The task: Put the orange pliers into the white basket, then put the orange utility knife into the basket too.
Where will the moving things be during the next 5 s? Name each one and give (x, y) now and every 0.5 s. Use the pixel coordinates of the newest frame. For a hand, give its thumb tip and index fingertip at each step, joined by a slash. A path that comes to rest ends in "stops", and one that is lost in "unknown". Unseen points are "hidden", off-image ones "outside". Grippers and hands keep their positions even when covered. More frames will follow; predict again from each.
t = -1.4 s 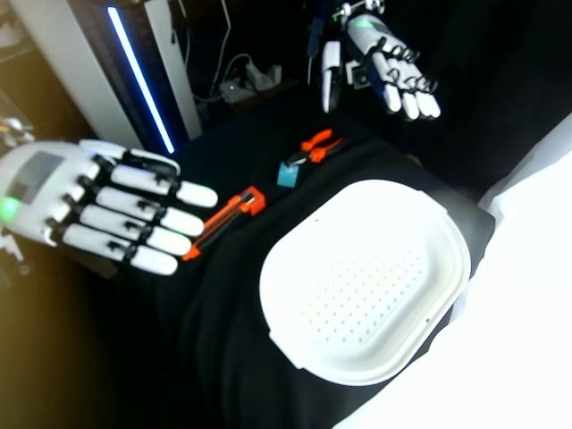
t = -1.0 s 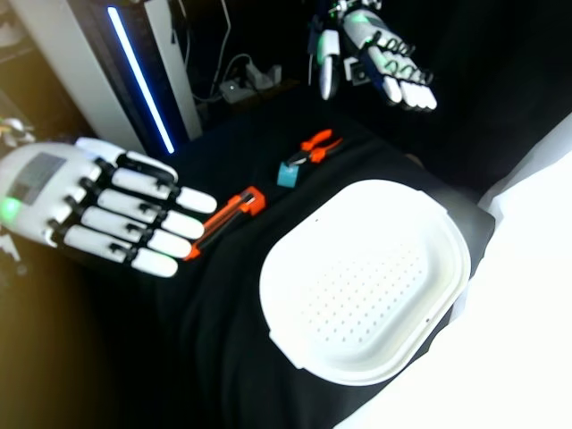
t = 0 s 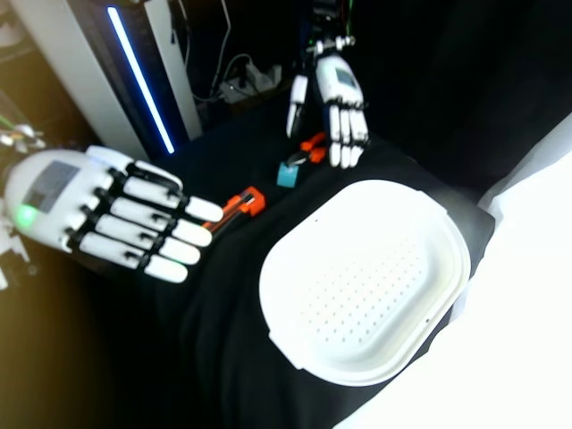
orange pliers: (315, 149) (314, 148) (304, 133) (322, 105) (336, 173) (350, 241) (353, 255) stops
orange and black utility knife: (217, 225) (217, 225) (217, 225) (217, 225) (217, 225) (217, 225) (217, 225) (213, 226) (206, 227) (205, 218) (209, 202)
left robot hand: (180, 188)/(220, 214) (181, 189)/(223, 215) (183, 189)/(224, 214) (181, 191)/(222, 218) (183, 192)/(223, 219) (184, 194)/(225, 221) (186, 185)/(230, 210) (192, 189)/(235, 207) (200, 202)/(239, 211) (205, 194)/(246, 194) (207, 172)/(256, 162)
right robot hand: (290, 135)/(335, 164) (300, 143)/(322, 167) (290, 131)/(308, 151) (305, 105)/(327, 122) (326, 154)/(357, 174) (347, 202)/(387, 226) (346, 186)/(414, 211) (341, 157)/(422, 173) (336, 131)/(419, 131) (337, 121)/(419, 114) (341, 121)/(421, 114)

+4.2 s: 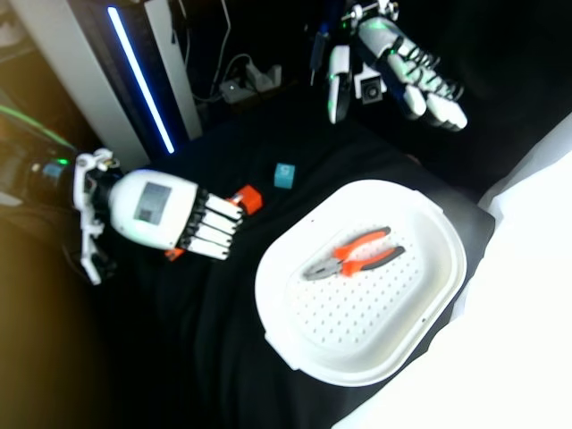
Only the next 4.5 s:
orange and black utility knife: (203, 228) (207, 212) (225, 213) (265, 242) (297, 266) (299, 273) (300, 280) stops
left robot hand: (203, 207)/(240, 213) (206, 185)/(250, 181) (225, 182)/(277, 173) (268, 209)/(328, 203) (291, 223)/(357, 220) (238, 187)/(303, 190) (185, 150)/(248, 161) (130, 114)/(183, 86) (70, 84)/(104, 0) (34, 72)/(58, 0)
right robot hand: (334, 121)/(417, 114) (338, 121)/(420, 114) (342, 120)/(422, 115) (347, 120)/(424, 117) (349, 117)/(425, 115) (345, 103)/(421, 98) (341, 88)/(417, 81) (341, 65)/(420, 49) (351, 31)/(432, 9) (359, 11)/(438, 0)

